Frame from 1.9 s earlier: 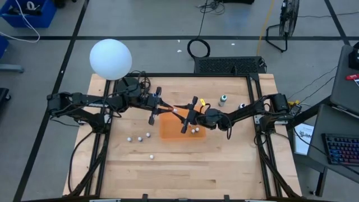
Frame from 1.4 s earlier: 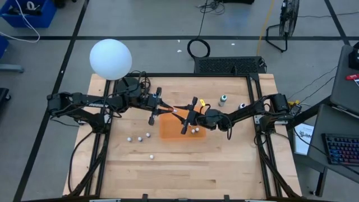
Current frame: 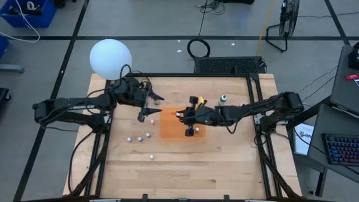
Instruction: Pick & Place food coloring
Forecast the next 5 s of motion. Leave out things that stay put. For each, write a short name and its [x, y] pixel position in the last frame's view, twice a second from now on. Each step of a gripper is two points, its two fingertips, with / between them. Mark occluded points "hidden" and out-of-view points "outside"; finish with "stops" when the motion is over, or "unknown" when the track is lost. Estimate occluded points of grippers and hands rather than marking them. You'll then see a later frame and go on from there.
small red food coloring bottle: [176, 114] hidden hidden hidden hidden hidden hidden hidden [186, 140] stops
robot's left gripper: [165, 99]/[163, 110] [163, 99]/[162, 109] [163, 99]/[162, 110] [162, 100]/[161, 110] [162, 100]/[161, 110] [162, 100]/[161, 110] [162, 100]/[161, 110] [162, 100]/[161, 110] [162, 100]/[161, 110] [162, 100]/[161, 110] [147, 99]/[147, 109]
robot's right gripper: [176, 114]/[176, 112] [183, 120]/[183, 118] [190, 129]/[189, 127] [187, 136]/[187, 134] [190, 136]/[189, 134] [188, 140]/[187, 133] [185, 136]/[184, 130] [211, 113]/[214, 107] [219, 97]/[223, 92] [223, 96]/[226, 92] [222, 100]/[226, 96]

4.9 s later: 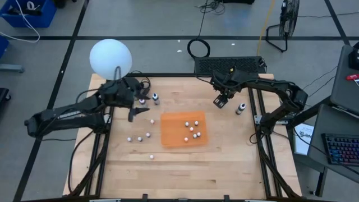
robot's left gripper: [151, 99]/[150, 108] [141, 102]/[142, 111] stops
robot's right gripper: [222, 100]/[226, 95] [221, 99]/[225, 95] [222, 101]/[226, 97] [222, 101]/[225, 97] [219, 100]/[223, 96] [219, 101]/[222, 97] [217, 100]/[220, 96] [216, 101]/[220, 97] stops

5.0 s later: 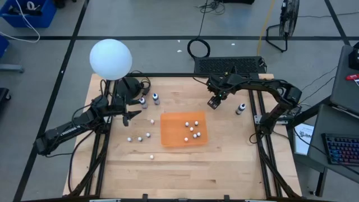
large green food coloring bottle: hidden hidden [203, 99] hidden hidden hidden hidden hidden [192, 119] stops
small blue food coloring bottle: [187, 125] [187, 125] [187, 125] [187, 125] hidden hidden [186, 133] stops
robot's right gripper: [214, 101]/[218, 96] [215, 101]/[218, 98] [203, 100]/[206, 96] [190, 118]/[191, 113] [189, 117]/[190, 113] [189, 120]/[190, 115] [190, 121]/[191, 116] [192, 119]/[195, 111] [226, 102]/[232, 96] [244, 108]/[251, 104] [239, 110]/[245, 107]

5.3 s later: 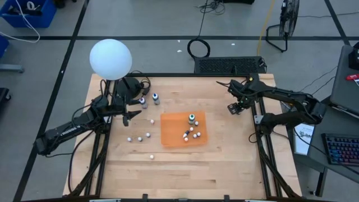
large black food coloring bottle: [241, 109] [241, 109] [217, 98] hidden hidden hidden hidden hidden [199, 118] stops
robot's right gripper: [238, 110]/[244, 107] [238, 109]/[242, 107] [218, 100]/[222, 97] [203, 117]/[205, 112] [200, 117]/[202, 113] [201, 117]/[203, 113] [201, 119]/[202, 115] [197, 121]/[202, 113] [212, 117]/[218, 109] [218, 114]/[221, 105] [225, 117]/[226, 107]

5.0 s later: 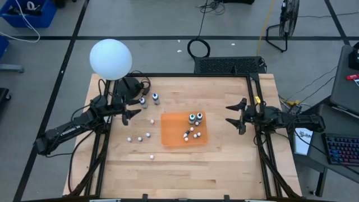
robot's left gripper: [141, 102]/[142, 110] [142, 105]/[142, 111] [147, 114]/[150, 121] [154, 118]/[157, 125] [151, 117]/[154, 125] [153, 117]/[156, 125] [151, 118]/[153, 126] [150, 119]/[153, 126] [150, 123]/[150, 125] [158, 120]/[158, 122] [171, 127]/[171, 129]

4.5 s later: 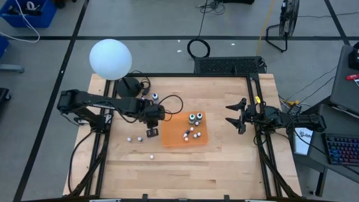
robot's left gripper: [158, 120]/[158, 122] [171, 127]/[171, 129] [173, 132]/[173, 134] [171, 127]/[171, 134] [149, 127]/[151, 134] [147, 129]/[149, 136] [148, 131]/[150, 138] [148, 131]/[150, 138] [149, 133]/[149, 135] [157, 129]/[157, 131] [167, 122]/[167, 124]

